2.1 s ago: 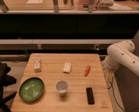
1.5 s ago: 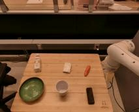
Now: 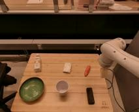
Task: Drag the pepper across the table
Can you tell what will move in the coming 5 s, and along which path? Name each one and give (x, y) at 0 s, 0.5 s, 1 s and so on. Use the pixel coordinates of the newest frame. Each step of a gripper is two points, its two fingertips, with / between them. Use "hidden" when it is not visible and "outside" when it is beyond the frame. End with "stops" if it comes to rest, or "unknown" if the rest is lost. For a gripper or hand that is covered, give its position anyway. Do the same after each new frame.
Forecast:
robot's right gripper: (103, 77)/(99, 62) (100, 77)/(97, 62) (97, 76)/(93, 62) (95, 76)/(91, 63) (95, 77)/(91, 64) (94, 77)/(89, 64) (94, 78)/(89, 66) (93, 78)/(88, 66) stops

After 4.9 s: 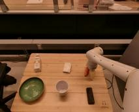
red pepper: (87, 71) (87, 71) (87, 72) (86, 73) (87, 76) (88, 76) (89, 76) (90, 75) stops
robot's right gripper: (92, 78)/(88, 67) (92, 78)/(88, 67) (92, 78)/(88, 68) (92, 77)/(89, 69) (93, 76)/(92, 74) (95, 76)/(94, 75) (95, 76)/(95, 75) (95, 74)/(95, 74) stops

